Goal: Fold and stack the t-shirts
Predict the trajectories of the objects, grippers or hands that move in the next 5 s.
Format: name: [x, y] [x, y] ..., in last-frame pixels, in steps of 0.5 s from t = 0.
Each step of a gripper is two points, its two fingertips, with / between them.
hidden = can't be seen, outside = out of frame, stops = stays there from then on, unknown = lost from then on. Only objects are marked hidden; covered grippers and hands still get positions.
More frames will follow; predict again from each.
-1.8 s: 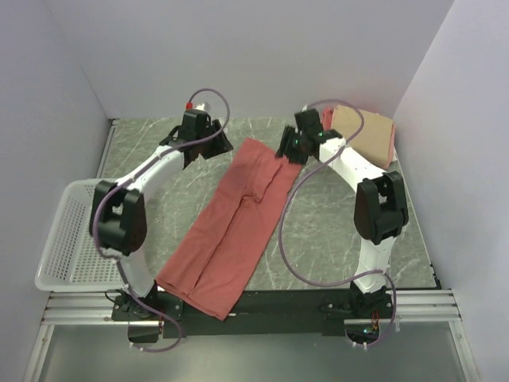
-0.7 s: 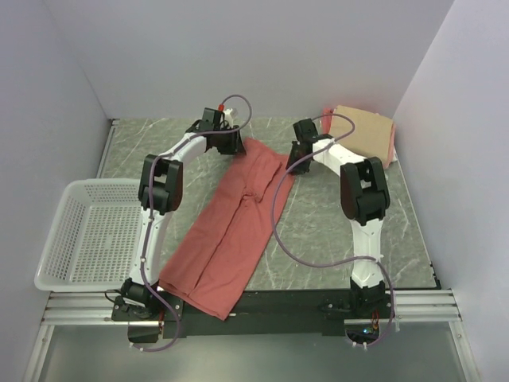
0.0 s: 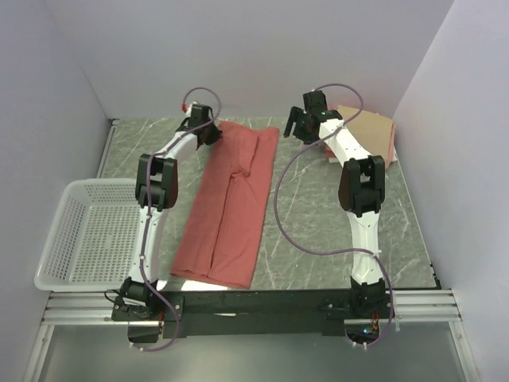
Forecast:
robot's left gripper: [220, 136]/[220, 136] [196, 137]/[207, 124] [172, 161]/[177, 154] [206, 223]/[206, 223] [232, 238]/[232, 238] [230, 239]/[231, 238] [234, 262]/[234, 262] [245, 274]/[245, 273] [219, 273]/[224, 270] [227, 270]/[227, 270] [229, 278]/[229, 278]
robot's right gripper: [285, 137]/[302, 143] [283, 167]/[301, 172] [262, 205]/[275, 208] [241, 228]/[254, 228] [245, 233]/[258, 232] [267, 243]/[282, 242] [272, 256]/[278, 256] [275, 267]/[281, 266] [286, 271]/[292, 271] [275, 264]/[278, 264] [281, 275]/[283, 275]

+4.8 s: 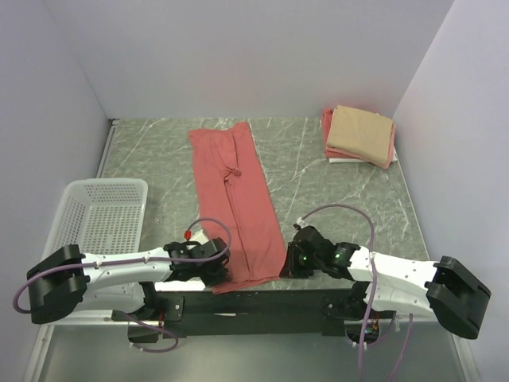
red t-shirt: [235, 209] [235, 209] [235, 209] [235, 209] [235, 209] [235, 209] [235, 209] [235, 209] [233, 201] [231, 186] [231, 180]
robot's left gripper: [229, 278]/[229, 278] [220, 277]/[226, 273] [205, 285]/[210, 280] [207, 289]/[213, 284] [210, 288]/[215, 283] [213, 290]/[217, 286] [217, 289]/[217, 289] [209, 292]/[209, 292] [212, 250]/[212, 250] [209, 210]/[209, 210] [206, 192]/[206, 192]
robot's right gripper: [281, 275]/[283, 275] [284, 267]/[289, 267] [288, 264]/[296, 264] [289, 266]/[297, 267] [289, 269]/[298, 270] [288, 269]/[296, 270] [289, 272]/[290, 272] [287, 278]/[287, 278] [264, 237]/[264, 237] [254, 197]/[254, 197] [257, 177]/[257, 177]

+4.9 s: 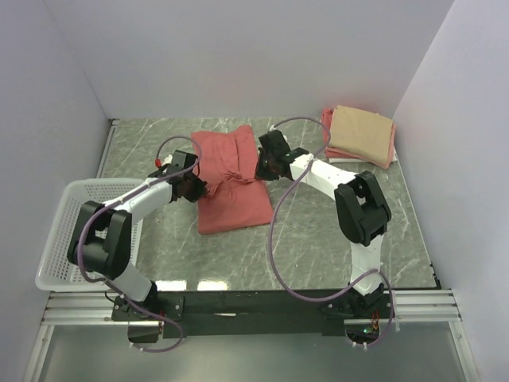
red t-shirt: [231, 180] [231, 180] [231, 180] [231, 180] [232, 180] [233, 186] [235, 192] [238, 206] [237, 208] stops
robot's left gripper: [206, 192]/[206, 192] [203, 188]/[203, 188] [202, 185]/[204, 181] [196, 170]/[197, 168] [220, 180]/[220, 180] [217, 180]/[217, 180] [220, 186]/[220, 186] [221, 207]/[221, 207] [216, 203]/[216, 203] [203, 211]/[203, 211] [199, 212]/[199, 212]
robot's right gripper: [257, 177]/[257, 177] [262, 175]/[262, 175] [262, 169]/[264, 170] [259, 163]/[268, 166] [229, 171]/[231, 171] [231, 177]/[232, 177] [235, 184]/[235, 184] [239, 205]/[239, 205] [241, 197]/[242, 197] [253, 201]/[255, 202] [261, 204]/[262, 204]

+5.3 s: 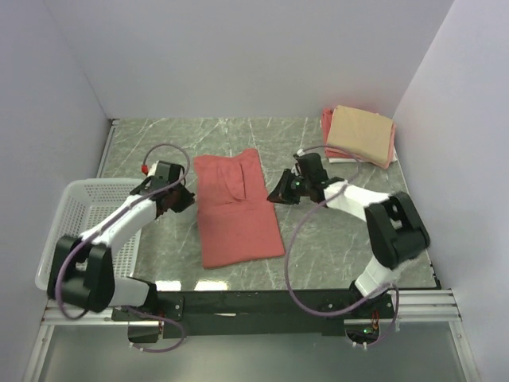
robot's left gripper: [192, 202]/[193, 201] [204, 251]/[204, 251] [200, 270]/[201, 269] [197, 271]/[201, 267] [206, 260]/[209, 257] [207, 264]/[209, 262] [196, 270]/[205, 263] [200, 271]/[206, 266] [203, 270]/[208, 265] stops
robot's right gripper: [268, 199]/[269, 199] [264, 245]/[266, 245] [278, 260]/[279, 261] [278, 255]/[285, 257] [276, 249]/[281, 251] [278, 253]/[283, 254] [281, 252]/[288, 253] [279, 253]/[286, 255] [277, 252]/[282, 253] [281, 254]/[281, 254] [287, 262]/[287, 262]

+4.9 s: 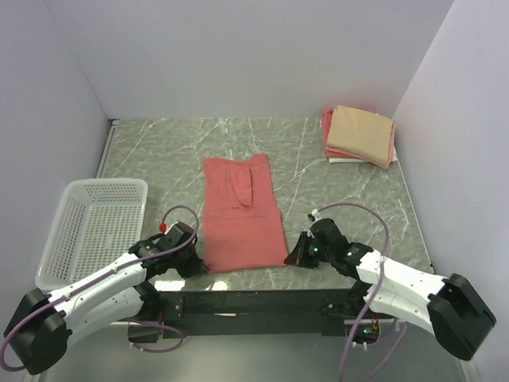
red t-shirt: [243, 216] [243, 207] [242, 193] [241, 185] [240, 181] [240, 181] [239, 180] stops
robot's left gripper: [207, 269]/[207, 269] [213, 247]/[213, 247] [211, 192]/[211, 192] [211, 155]/[211, 155] [200, 159]/[206, 149] [219, 147]/[219, 147] [218, 163]/[218, 163] [211, 153]/[213, 151] [235, 177]/[235, 177] [234, 198]/[234, 198] [235, 191]/[235, 191]
robot's right gripper: [285, 261]/[285, 261] [284, 242]/[284, 242] [277, 190]/[277, 190] [268, 150]/[268, 150] [270, 144]/[280, 148] [256, 157]/[259, 158] [253, 163]/[254, 164] [264, 156]/[266, 158] [273, 164]/[280, 168] [270, 176]/[278, 180] [271, 177]/[282, 183]

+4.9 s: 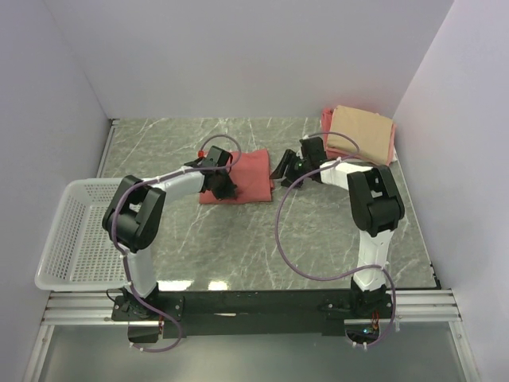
red t-shirt: [236, 177] [236, 177] [236, 177] [241, 176] [252, 173] [284, 157] [306, 135] [324, 117] [331, 108] [343, 102] [352, 126]
robot's left gripper: [235, 196]/[235, 196] [223, 183]/[223, 183] [219, 192]/[219, 192] [220, 192]/[220, 192] [212, 178]/[212, 178] [209, 189]/[209, 189] [210, 191]/[210, 191] [210, 196]/[210, 196] [210, 196]/[210, 196] stops
robot's right gripper: [271, 177]/[281, 183] [263, 173]/[276, 180] [256, 175]/[269, 181] [251, 180]/[251, 180] [272, 172]/[272, 172] [305, 144]/[305, 144] [318, 118]/[318, 118] [331, 101]/[331, 101] [337, 88]/[337, 88] [354, 85]/[354, 85] [376, 109]/[398, 109]

